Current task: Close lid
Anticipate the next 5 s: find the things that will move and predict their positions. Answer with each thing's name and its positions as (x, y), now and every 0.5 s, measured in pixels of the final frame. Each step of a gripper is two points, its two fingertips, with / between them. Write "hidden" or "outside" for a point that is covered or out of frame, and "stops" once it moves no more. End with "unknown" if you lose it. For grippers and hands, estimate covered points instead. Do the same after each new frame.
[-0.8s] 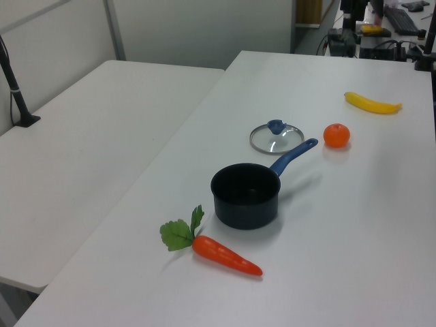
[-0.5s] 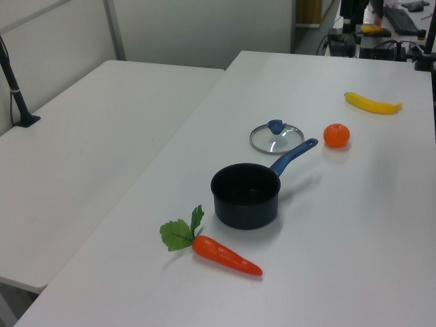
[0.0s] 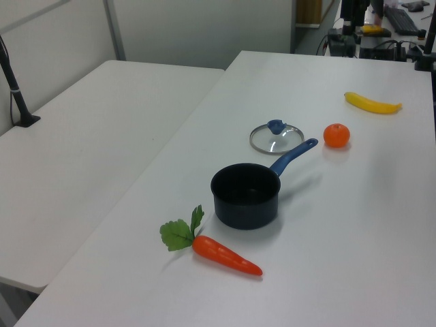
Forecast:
glass lid with blue knob: (277, 137) (277, 137) (277, 137) (277, 137) (277, 137) (277, 137) (277, 137) (277, 136) (272, 124) (265, 109) (253, 136)
gripper: (360, 25)/(348, 34) (339, 38)/(324, 47) (308, 67)/(290, 75) (295, 94)/(274, 101) (291, 114)/(271, 121) (289, 119)/(268, 126) (288, 123)/(267, 131) (284, 127)/(270, 132) (279, 116)/(265, 120) (276, 94)/(261, 98) (261, 124)/(246, 130)

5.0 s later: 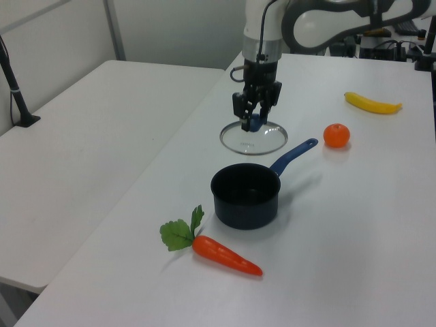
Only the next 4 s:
glass lid with blue knob: (253, 136) (251, 157) (249, 176) (246, 179) (245, 184) stops
gripper: (262, 123)/(246, 129) (261, 153)/(246, 162) (256, 161)/(240, 170) (253, 163)/(237, 172) (251, 170)/(236, 179) (254, 168)/(233, 180) (254, 124)/(228, 134) (307, 46)/(288, 56) (339, 34)/(323, 45)

